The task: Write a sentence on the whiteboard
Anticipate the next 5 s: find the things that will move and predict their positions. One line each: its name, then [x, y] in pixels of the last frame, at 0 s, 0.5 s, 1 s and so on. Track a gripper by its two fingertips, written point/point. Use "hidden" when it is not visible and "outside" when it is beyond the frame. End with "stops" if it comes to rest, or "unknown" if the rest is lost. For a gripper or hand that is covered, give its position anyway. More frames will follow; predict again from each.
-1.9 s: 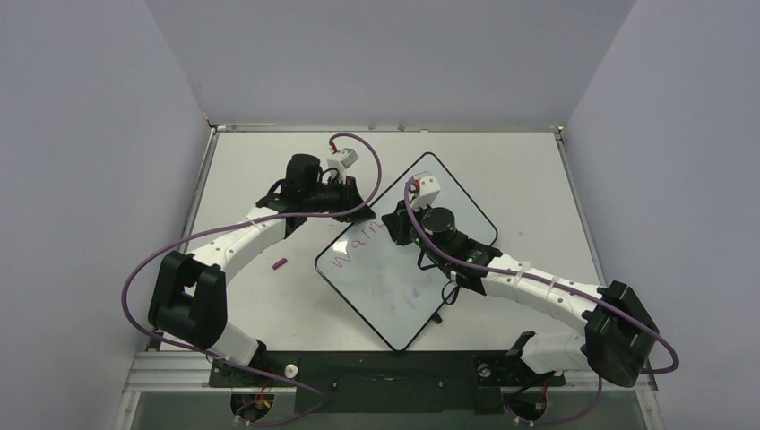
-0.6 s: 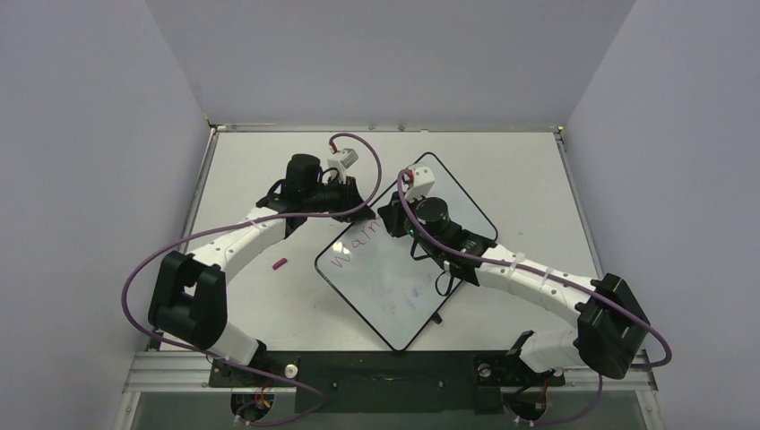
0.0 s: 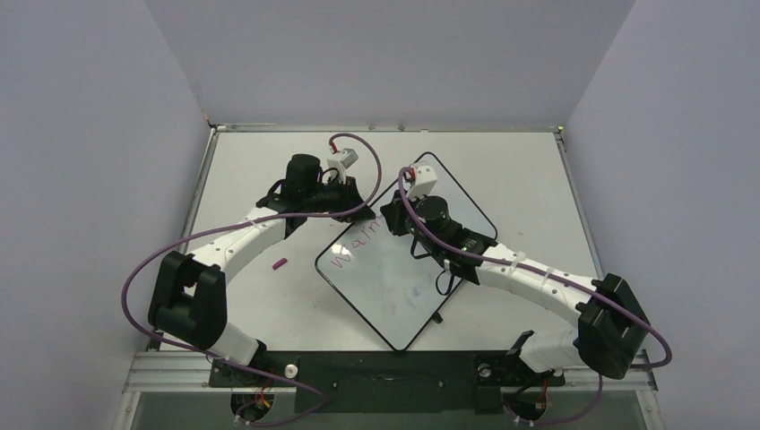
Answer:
magenta marker: [384, 214] [389, 217] [392, 217] [394, 213] [396, 209] [397, 207] [397, 205] [394, 204] [390, 197] [395, 206] [401, 212]
robot's right gripper: [383, 207]/[386, 206] [390, 214]/[393, 213] [393, 210]/[396, 209] [392, 206]/[395, 205] [394, 203]/[397, 202] [399, 199]/[402, 198] [396, 200]/[399, 199] [392, 196]/[395, 195] [387, 190]/[390, 190] [393, 200]/[396, 200] [402, 210]/[405, 210]

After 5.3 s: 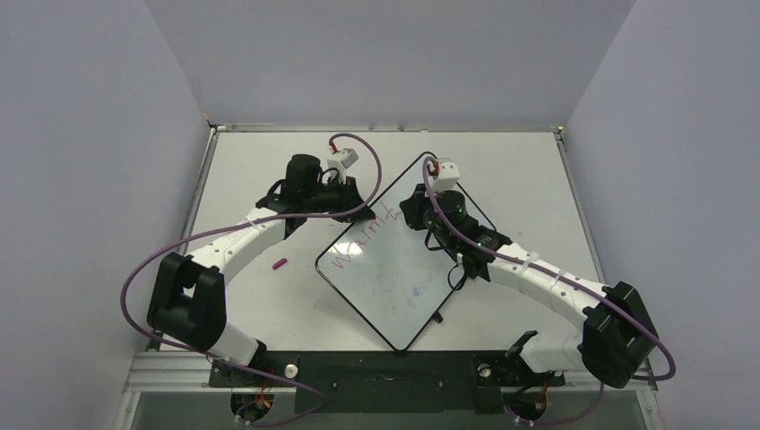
magenta marker: [403, 209] [404, 197] [400, 194] [398, 195] [401, 202] [405, 207] [403, 203] [405, 200] [408, 200] [411, 203] [415, 204]
robot's right gripper: [402, 203]/[405, 203] [404, 190]/[407, 190] [399, 187]/[402, 187] [397, 189]/[400, 188] [402, 197]/[405, 197] [406, 203]/[409, 203] [403, 197]/[406, 196] [406, 192]/[409, 192] [409, 194]/[412, 193] [412, 198]/[414, 197] [415, 197]/[418, 197]

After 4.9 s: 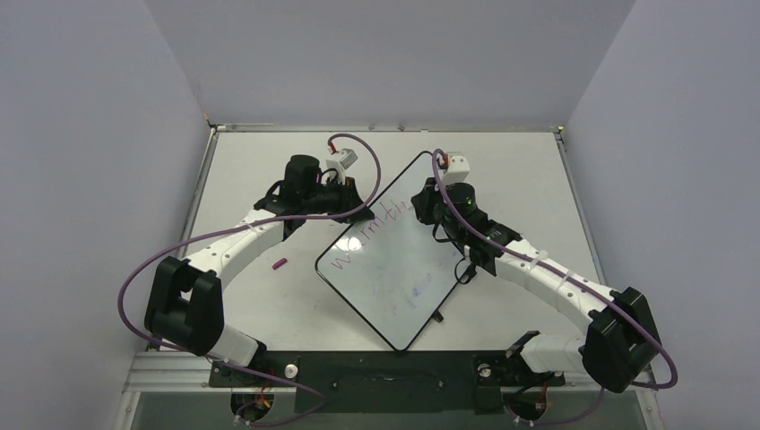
magenta marker: [413, 204] [428, 199] [438, 200] [427, 219] [416, 239] [407, 249] [394, 262] [382, 274] [377, 279] stops
robot's right gripper: [414, 198]/[417, 198] [429, 192]/[433, 192] [442, 190]/[445, 189] [445, 202]/[448, 202] [416, 231]/[419, 230] [406, 242]/[408, 241] [390, 258]/[392, 256] [377, 271]/[379, 269] [373, 273]/[375, 271] stops

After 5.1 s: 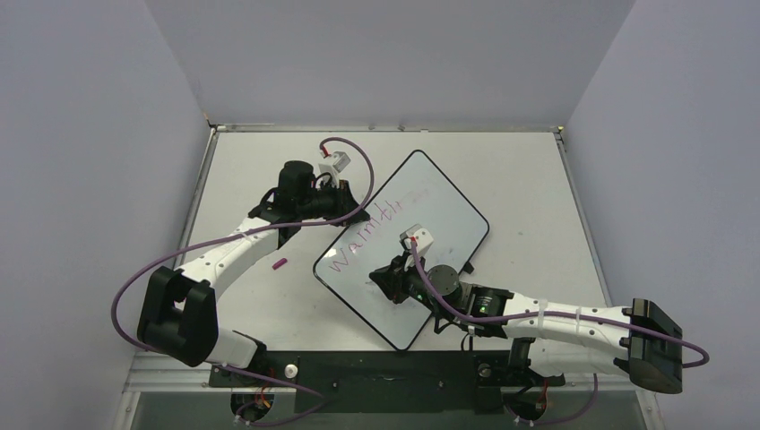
robot's right gripper: [371, 274]/[373, 272] [371, 273]/[374, 271] [368, 271]/[371, 269] [367, 270]/[370, 269] [366, 272]/[369, 270] [370, 268]/[373, 266] [373, 268]/[376, 267] [380, 269]/[382, 268] [378, 259]/[381, 258] [363, 264]/[366, 262] [362, 263]/[365, 261]

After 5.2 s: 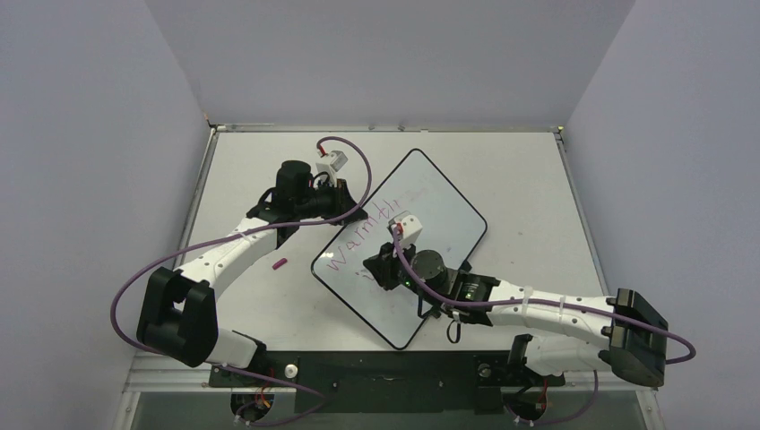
magenta marker: [368, 267] [376, 259] [382, 259] [386, 262] [384, 258] [386, 252] [395, 255] [401, 244] [408, 230] stops
robot's right gripper: [365, 261]/[367, 259] [375, 247]/[378, 245] [378, 252]/[381, 251] [388, 260]/[391, 258] [380, 252]/[382, 251] [385, 245]/[388, 244] [395, 252]/[398, 251] [398, 237]/[401, 235] [408, 223]/[411, 222] stops

